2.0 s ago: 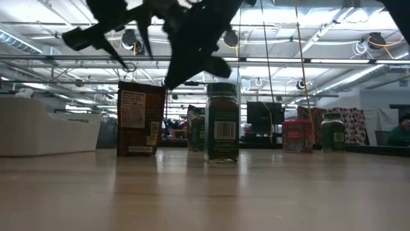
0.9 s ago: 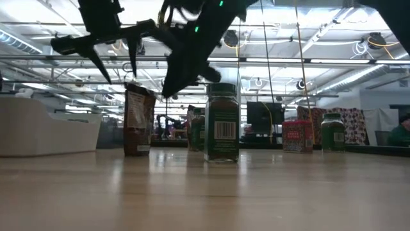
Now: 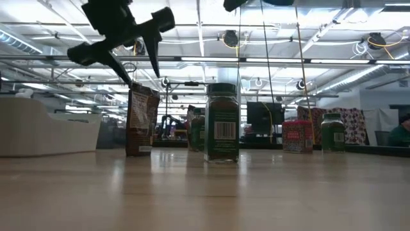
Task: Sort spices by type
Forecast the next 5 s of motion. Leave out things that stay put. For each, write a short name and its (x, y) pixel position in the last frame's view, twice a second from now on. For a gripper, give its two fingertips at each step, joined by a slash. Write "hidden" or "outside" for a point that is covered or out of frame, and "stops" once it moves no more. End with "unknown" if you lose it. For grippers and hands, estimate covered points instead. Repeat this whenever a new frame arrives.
robot's left gripper: (159, 79)/(134, 90) (154, 94)/(135, 101) (142, 104)/(140, 105) (128, 60)/(128, 60) outside outside outside outside outside outside outside
robot's right gripper: (228, 10)/(228, 10) (238, 4)/(238, 4) (242, 9)/(242, 9) (242, 12)/(242, 12) (241, 10)/(241, 10) outside outside outside outside outside outside

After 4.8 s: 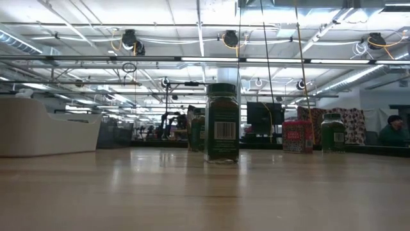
orange-red spice pouch: (193, 128) (193, 128) (193, 128) (193, 128) (193, 128) (193, 128) (192, 128) (192, 128) (191, 128) (184, 127) (179, 93)
robot's left gripper: outside outside outside (193, 75)/(188, 76) (197, 109)/(191, 111) (202, 107)/(195, 110) (200, 108)/(192, 110) (194, 110)/(185, 112) (189, 111)/(188, 111) (182, 111)/(182, 111) (175, 78)/(175, 78)
robot's right gripper: outside outside outside (255, 23)/(255, 23) (265, 35)/(265, 35) (270, 46)/(270, 46) (269, 47)/(269, 47) (269, 46)/(269, 46) (269, 46)/(269, 46) (269, 46)/(269, 46) (257, 42)/(257, 42)

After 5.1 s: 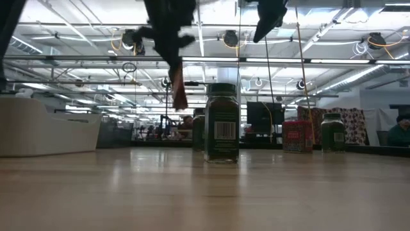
orange-red spice pouch: (178, 85) (143, 38) hidden hidden hidden hidden hidden hidden hidden hidden hidden
robot's left gripper: (175, 67)/(175, 67) (136, 20)/(136, 20) outside outside outside outside outside outside outside outside outside
robot's right gripper: (255, 41)/(255, 41) (241, 29)/(241, 29) (235, 14)/(235, 14) outside outside outside outside outside stops

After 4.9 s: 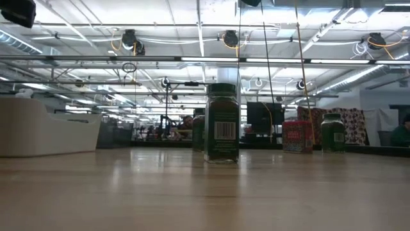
robot's left gripper: outside outside outside (198, 21)/(197, 16) (203, 70)/(204, 66) (209, 84)/(209, 82) (207, 89)/(210, 86) (205, 98)/(210, 93) (209, 102)/(214, 96) (206, 109)/(213, 108) (203, 111)/(210, 111)
robot's right gripper: outside outside (221, 14)/(221, 14) (236, 40)/(236, 40) (258, 56)/(258, 56) (268, 56)/(268, 56) (267, 54)/(267, 54) (269, 54)/(269, 54) (272, 46)/(272, 46) (274, 43)/(274, 43) (278, 60)/(278, 60)

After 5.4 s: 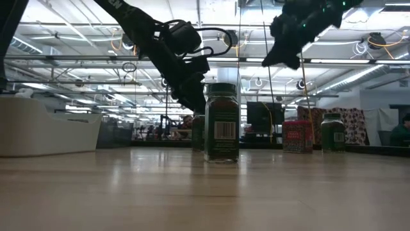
green-lidded spice jar: (201, 130) (201, 130) (199, 118) (198, 106) (197, 94) (136, 75) (86, 64) (58, 71) (53, 86) (63, 100) (65, 112)
robot's left gripper: (202, 114)/(209, 114) (202, 114)/(208, 114) (203, 122)/(209, 122) (203, 122)/(208, 121) (196, 89)/(201, 86) (149, 68)/(151, 62) (82, 59)/(82, 48) (67, 72)/(69, 65) (55, 79)/(64, 74) (60, 96)/(72, 90) (61, 112)/(74, 108)
robot's right gripper: (262, 66)/(262, 66) (255, 76)/(255, 76) (256, 77)/(256, 77) (256, 77)/(256, 77) (256, 77)/(256, 77) (252, 72)/(252, 72) (232, 36)/(232, 36) (219, 36)/(219, 36) (214, 44)/(214, 44) (212, 41)/(212, 41) (211, 34)/(211, 34)

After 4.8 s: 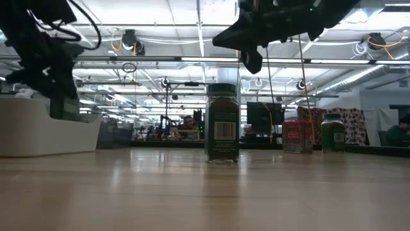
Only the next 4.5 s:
green-lidded spice jar: (65, 107) (65, 119) (64, 122) stops
robot's left gripper: (63, 104)/(75, 99) (61, 114)/(74, 111) (60, 119)/(73, 118) (60, 120)/(78, 117) (66, 102)/(83, 100) (102, 69)/(116, 61) (154, 49)/(162, 32) (187, 33)/(191, 11) (203, 51)/(204, 29) (217, 76)/(225, 53)
robot's right gripper: (212, 40)/(212, 40) (211, 33)/(211, 33) (211, 33)/(211, 33) (212, 34)/(212, 34) (212, 36)/(212, 36) (213, 31)/(213, 31) (217, 25)/(217, 25) (229, 34)/(229, 34) (246, 64)/(246, 64) (259, 74)/(259, 74)

